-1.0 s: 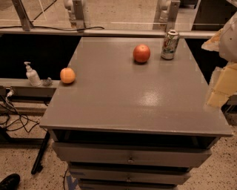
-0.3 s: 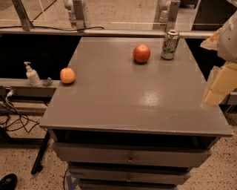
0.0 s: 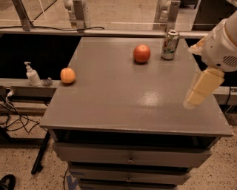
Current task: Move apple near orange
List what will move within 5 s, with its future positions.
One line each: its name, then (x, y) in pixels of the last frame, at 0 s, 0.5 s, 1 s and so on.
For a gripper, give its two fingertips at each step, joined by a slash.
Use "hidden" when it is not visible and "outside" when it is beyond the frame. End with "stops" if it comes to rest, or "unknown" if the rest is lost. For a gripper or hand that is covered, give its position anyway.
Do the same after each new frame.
red apple: (141, 53) (141, 53) (141, 53) (141, 53) (141, 53) (141, 53) (141, 53) (142, 54) (139, 53) (120, 54) (107, 56)
robot gripper: (188, 106)/(189, 50) (163, 97)/(172, 51) (143, 84)/(158, 49) (136, 76)/(153, 49) (133, 69)/(148, 47) (132, 64)/(143, 47) (134, 60)/(137, 51) (136, 60)/(139, 51) (133, 60)/(136, 50) (116, 62)/(118, 51) (103, 65)/(106, 53)

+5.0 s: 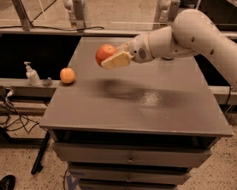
red apple: (107, 56) (102, 60) (93, 65) (87, 68) (86, 71) (86, 74) stops
robot gripper: (103, 65)/(106, 53) (98, 69)/(100, 57) (89, 74)/(92, 62) (84, 77)/(86, 65) (84, 80)/(86, 68) (84, 83)/(86, 70) (84, 84)/(86, 70) (84, 86)/(87, 69) (87, 88)/(92, 67) (96, 86)/(106, 58) (106, 81)/(118, 51)

